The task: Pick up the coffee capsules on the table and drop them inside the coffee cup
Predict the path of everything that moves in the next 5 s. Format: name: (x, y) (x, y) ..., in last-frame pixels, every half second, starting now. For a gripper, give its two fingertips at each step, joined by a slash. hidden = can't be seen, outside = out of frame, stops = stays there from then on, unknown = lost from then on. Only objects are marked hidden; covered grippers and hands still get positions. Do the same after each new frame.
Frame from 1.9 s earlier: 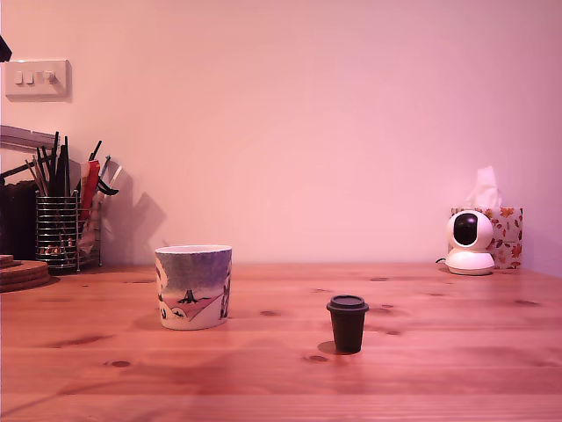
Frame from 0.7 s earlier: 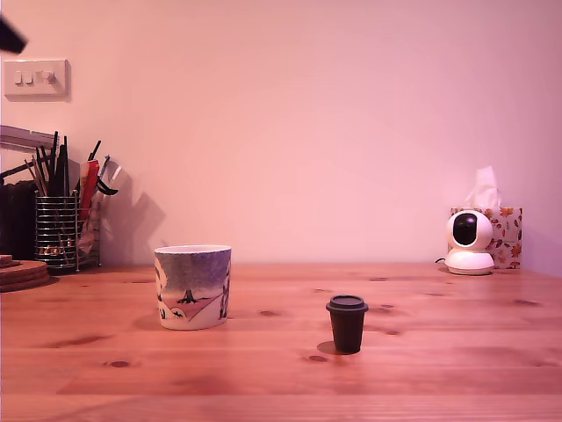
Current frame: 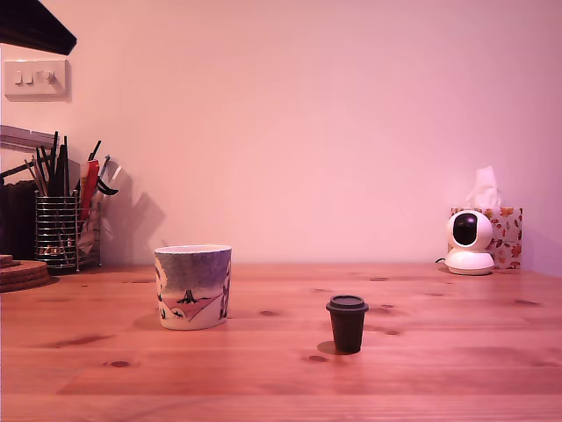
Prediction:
gripper: (68, 46)/(68, 46) (73, 66)/(73, 65) (93, 132)/(90, 118) (104, 203)/(99, 198) (130, 234)/(135, 233) (170, 270)/(180, 278) (192, 290)/(207, 303) (214, 324)/(230, 343) (258, 324)/(280, 342) (292, 325)/(320, 338) (322, 323)/(352, 337)

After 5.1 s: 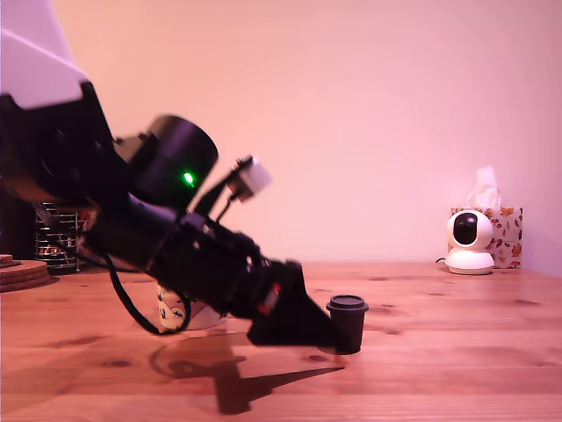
black coffee capsule: (348, 324) (348, 324) (348, 324) (349, 324) (350, 324) (350, 324) (350, 323) (342, 310) (315, 233) (257, 205) (201, 216)
gripper: (324, 330)/(354, 345) (336, 319)/(367, 333) (341, 317)/(373, 331) (352, 329)/(386, 345) (359, 322)/(392, 339) (363, 332)/(383, 342) (367, 335)/(379, 341) (361, 335)/(373, 339) (338, 254)/(349, 254) (255, 205)/(264, 202) (207, 239)/(218, 236)

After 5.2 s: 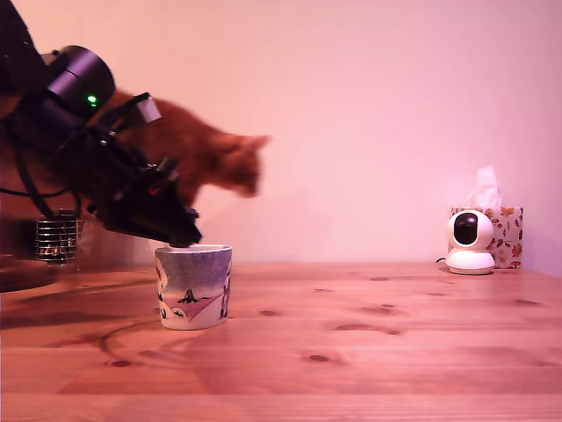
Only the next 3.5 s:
gripper: (190, 242)/(201, 240) (189, 237)/(200, 235) (184, 238)/(205, 234) (184, 242)/(196, 239) (188, 233)/(188, 233) (150, 167)/(150, 167) (86, 120)/(87, 120) outside

